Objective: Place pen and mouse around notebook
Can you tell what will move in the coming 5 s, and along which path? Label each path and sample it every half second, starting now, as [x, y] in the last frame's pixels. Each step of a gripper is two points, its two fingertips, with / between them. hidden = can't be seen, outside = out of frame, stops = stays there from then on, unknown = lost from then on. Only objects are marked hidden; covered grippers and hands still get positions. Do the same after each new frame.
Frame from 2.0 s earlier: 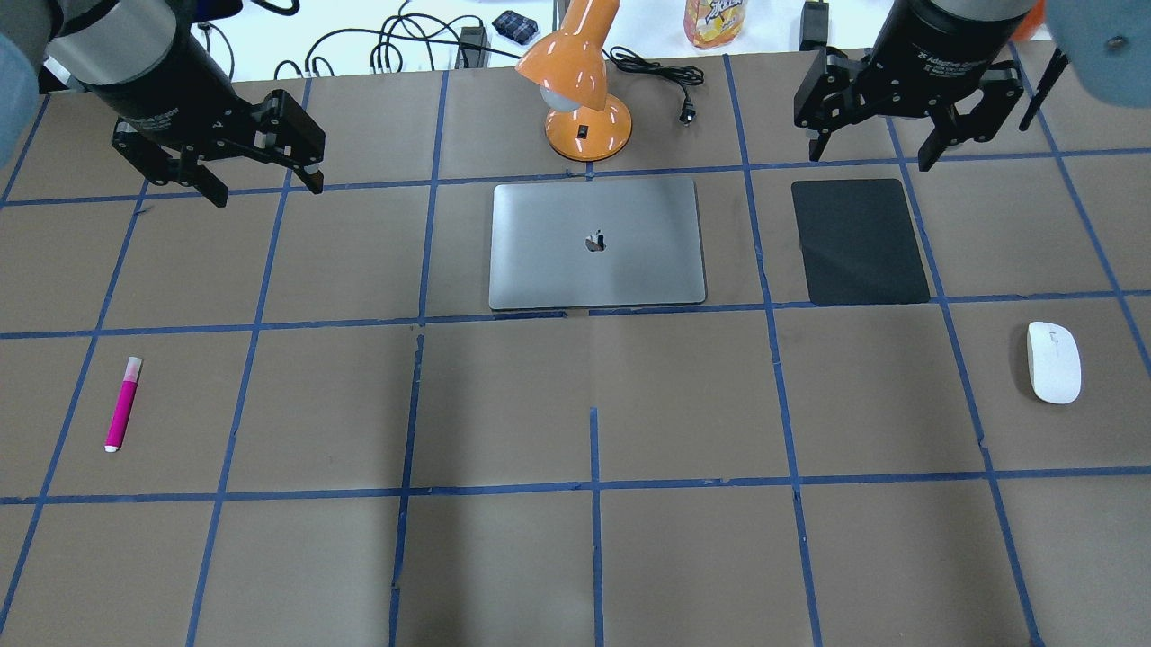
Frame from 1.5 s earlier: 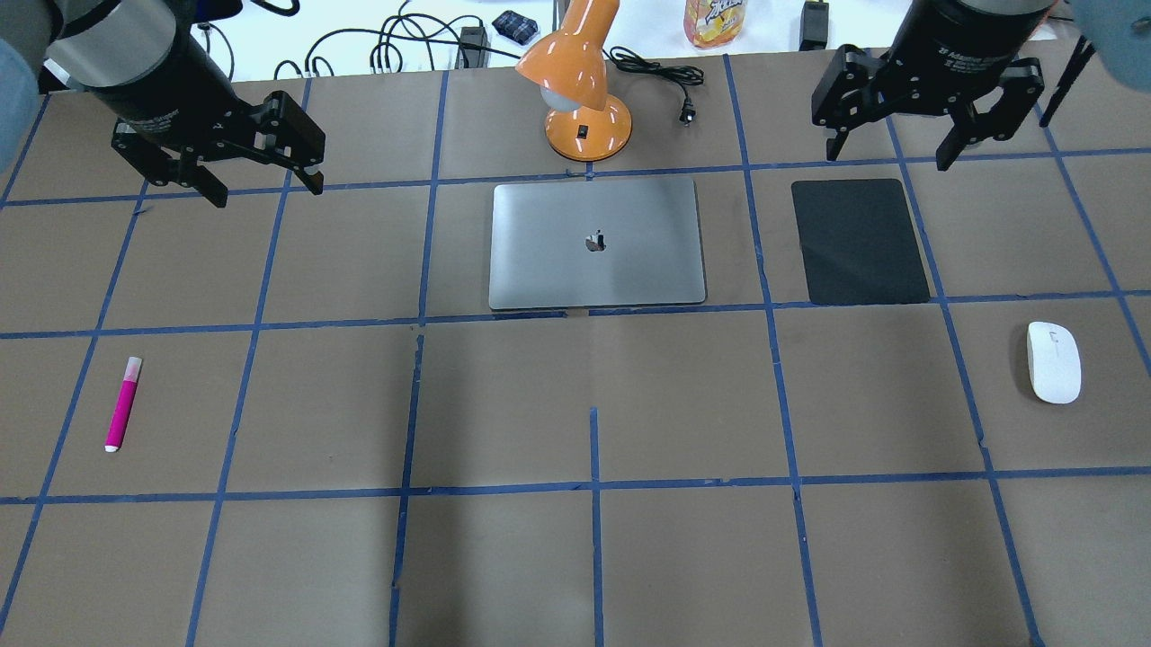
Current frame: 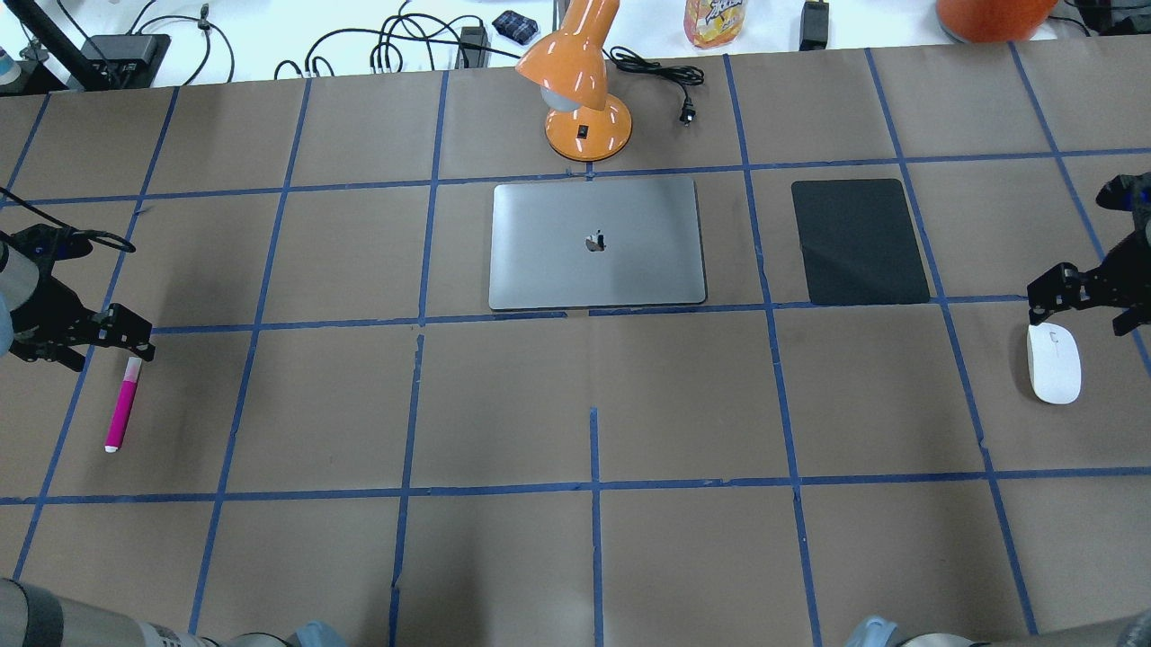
pink marker pen: [122, 404] [122, 404] [124, 404] [125, 403] [114, 398] [156, 380] [243, 376] [388, 376] [507, 363] [579, 361] [597, 381]
white computer mouse: [1054, 361] [1054, 361] [1053, 362] [1051, 349] [1052, 300] [937, 223] [865, 214] [856, 226] stops
robot's left gripper: [87, 365]/[151, 355] [92, 389]/[152, 380] [120, 399]/[150, 395] [130, 399]/[143, 398] [117, 392]/[129, 391] [155, 376]/[168, 374] [238, 374]/[251, 369] [375, 376]/[386, 368] [501, 364]/[506, 353] [570, 366]/[574, 355] [588, 386]/[591, 375]
robot's right gripper: [1037, 316]/[1116, 326] [1017, 338]/[1090, 348] [1014, 344]/[1085, 354] [1025, 348]/[1071, 355] [1023, 287]/[1070, 291] [904, 215]/[946, 213] [841, 207]/[881, 206] [837, 214]/[880, 214] [837, 202]/[900, 202] [838, 192]/[922, 195] [821, 233]/[926, 242]

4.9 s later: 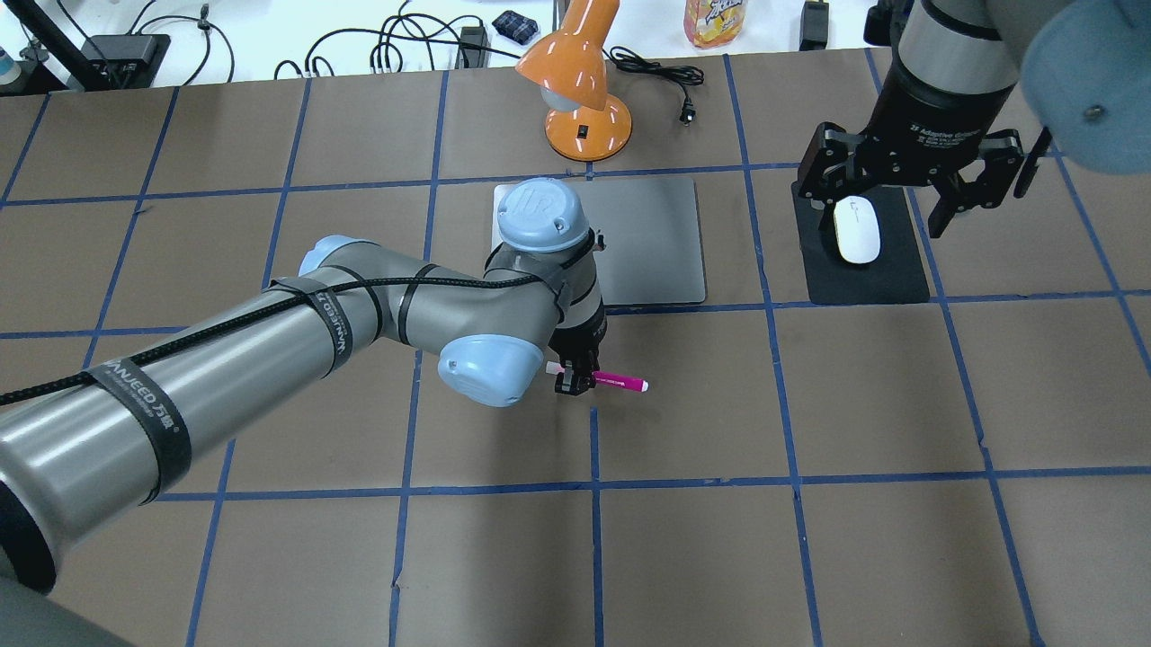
robot's left gripper: [588, 383]/[591, 372] [585, 388]/[590, 368] [524, 359]/[554, 302] [416, 304]/[473, 253] [325, 277]/[404, 248] [263, 240]/[353, 233] [251, 207]/[342, 205] [268, 203]/[357, 200] [266, 204]/[356, 200] [262, 210]/[352, 208] [262, 213]/[351, 212]
robot's right gripper: [824, 223]/[926, 230] [808, 222]/[911, 231] [800, 180]/[901, 188] [800, 177]/[901, 186] [801, 182]/[902, 190] [801, 184]/[902, 192] [792, 186]/[891, 194] [785, 185]/[883, 193] stops

